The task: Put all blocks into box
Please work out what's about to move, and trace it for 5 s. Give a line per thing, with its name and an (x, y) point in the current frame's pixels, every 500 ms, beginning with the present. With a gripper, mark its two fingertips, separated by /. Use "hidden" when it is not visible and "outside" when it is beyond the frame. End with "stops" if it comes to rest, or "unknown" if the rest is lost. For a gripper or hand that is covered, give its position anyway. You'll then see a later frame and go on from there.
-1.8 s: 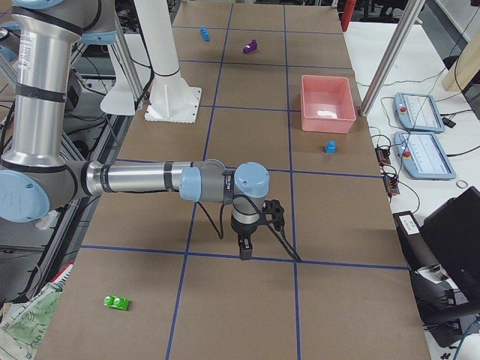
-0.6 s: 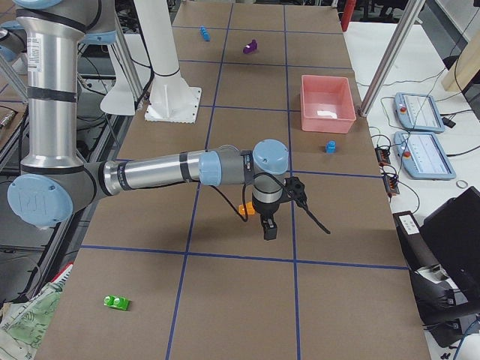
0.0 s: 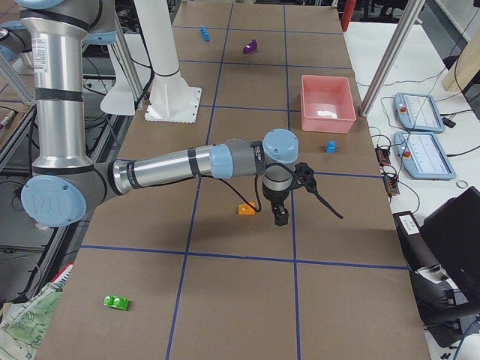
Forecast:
orange block: (247, 209) (247, 209) (247, 209) (246, 209) (246, 208) (262, 185) (278, 162) (294, 141) (310, 123) (326, 104) (327, 104)
robot's right gripper: (269, 199)/(278, 223) (272, 184)/(278, 206) (263, 192)/(264, 211) (256, 200)/(257, 219) (252, 204)/(253, 215) (254, 194)/(255, 201) (282, 161)/(283, 167) (312, 126)/(312, 131) (334, 102)/(334, 107) (335, 99)/(335, 103) (330, 100)/(329, 107)

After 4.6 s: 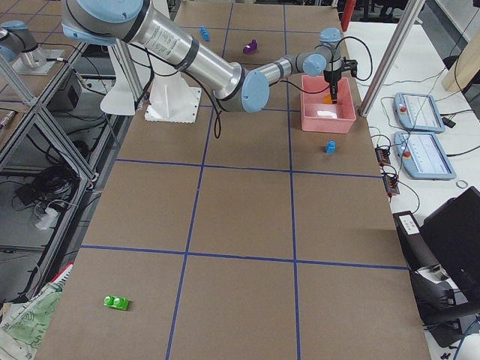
orange block: (330, 99) (326, 106) (321, 113) (320, 115) (320, 115) (320, 115) (320, 115) hidden hidden hidden hidden
purple block: (251, 47) (251, 47) (251, 47) (251, 47) (251, 47) (250, 47) (252, 46) (270, 45) (289, 43) (310, 46) (330, 60)
robot's left gripper: outside/(279, 2) outside/(279, 2) (275, 10)/(272, 13) (260, 27)/(262, 33) (252, 35)/(257, 42) (250, 39)/(254, 46) (250, 45)/(252, 48) (252, 43)/(254, 46) (278, 38)/(279, 40) (313, 45)/(316, 46) (333, 61)/(336, 63)
robot's right gripper: (333, 100)/(334, 104) (329, 97)/(329, 107) (332, 85)/(330, 97) (330, 78)/(330, 90) (325, 94)/(326, 109) (322, 98)/(323, 113) (322, 98)/(323, 113) (321, 100)/(323, 115) (317, 114)/(320, 129) (323, 127)/(328, 143) (330, 143)/(336, 158)

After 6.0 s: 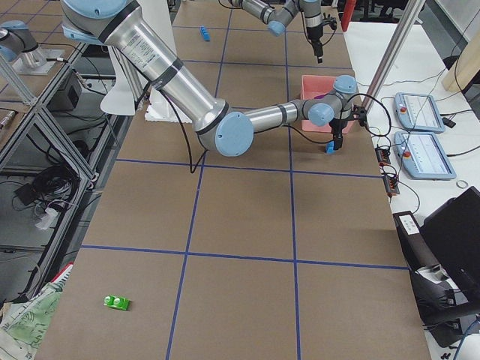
small blue block: (330, 147) (330, 147) (331, 147) (331, 148) (339, 129) (347, 108) hidden hidden hidden hidden hidden
robot's left gripper: (316, 57)/(320, 64) (309, 47)/(309, 54) (308, 46)/(309, 53) (307, 46)/(307, 52) (306, 46)/(306, 53) (306, 46)/(306, 53) (305, 46)/(306, 53) (292, 40)/(292, 47) (267, 28)/(265, 35) (244, 21)/(239, 28) (225, 23)/(218, 29)
robot's right gripper: (333, 134)/(335, 149) (330, 137)/(332, 151) (328, 143)/(330, 151) (331, 144)/(332, 149) (350, 124)/(350, 130) (347, 97)/(346, 103) (339, 93)/(337, 104) (334, 90)/(333, 102) (318, 102)/(319, 116) (294, 122)/(295, 138) (272, 138)/(274, 154)

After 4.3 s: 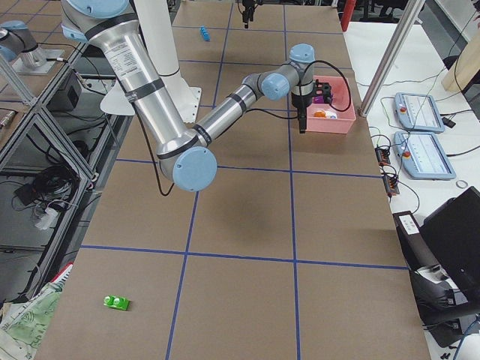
long blue block: (205, 34) (205, 34) (205, 34) (205, 34) (205, 34) (206, 34) (211, 37) (217, 40) (234, 40) (256, 38) (278, 39)
robot's left gripper: (251, 22)/(246, 29) (229, 22)/(223, 28) (218, 24)/(209, 30) (210, 28)/(200, 34) (207, 30)/(197, 36) (204, 33)/(200, 35) (208, 34)/(205, 36) (215, 36)/(212, 38) (229, 38)/(227, 40) (253, 36)/(252, 38) (284, 35)/(283, 37)
robot's right gripper: (301, 118)/(303, 133) (277, 134)/(279, 150) (265, 142)/(268, 158) (263, 143)/(265, 159) (262, 142)/(264, 158) (262, 140)/(264, 157) (262, 140)/(265, 156) (262, 139)/(265, 155) (263, 139)/(265, 156) (263, 140)/(267, 157) (264, 146)/(268, 163)

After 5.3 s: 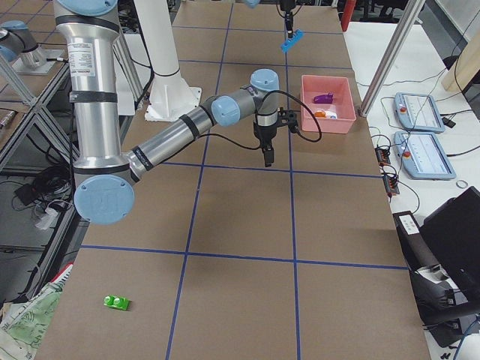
long blue block: (292, 40) (309, 56) (325, 71) (318, 88) (315, 94) stops
robot's left gripper: (304, 41)/(304, 43) (324, 55)/(325, 57) (323, 65)/(324, 68) (316, 55)/(317, 63) (300, 39)/(297, 46) (283, 25)/(277, 31) (276, 3)/(272, 9) outside outside stops
robot's right gripper: (262, 157)/(267, 174) (253, 179)/(261, 198) (239, 197)/(246, 218) (223, 220)/(228, 243) (192, 238)/(192, 263) (159, 266)/(155, 293) (139, 274)/(134, 301) (126, 280)/(119, 308) (117, 292)/(109, 320) (118, 296)/(111, 320) (119, 293)/(113, 316)

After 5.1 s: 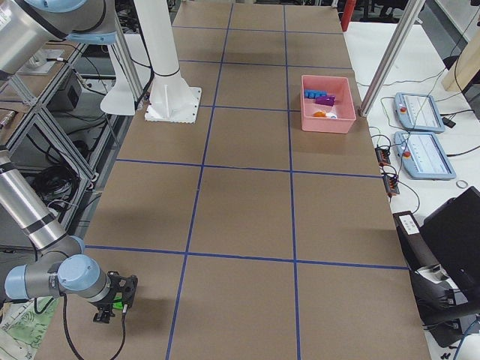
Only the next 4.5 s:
green block: (116, 303) (116, 303) (129, 299) (169, 285) (210, 271) (247, 249) (272, 199) (298, 149) (321, 106) (329, 100)
robot's right gripper: (119, 293)/(113, 315) (120, 293)/(115, 312) (120, 298)/(118, 308) (144, 291)/(143, 301) (197, 280)/(197, 290) (257, 241)/(259, 251) (295, 194)/(296, 202) (308, 139)/(309, 146) (323, 102)/(323, 108) (331, 97)/(331, 102)

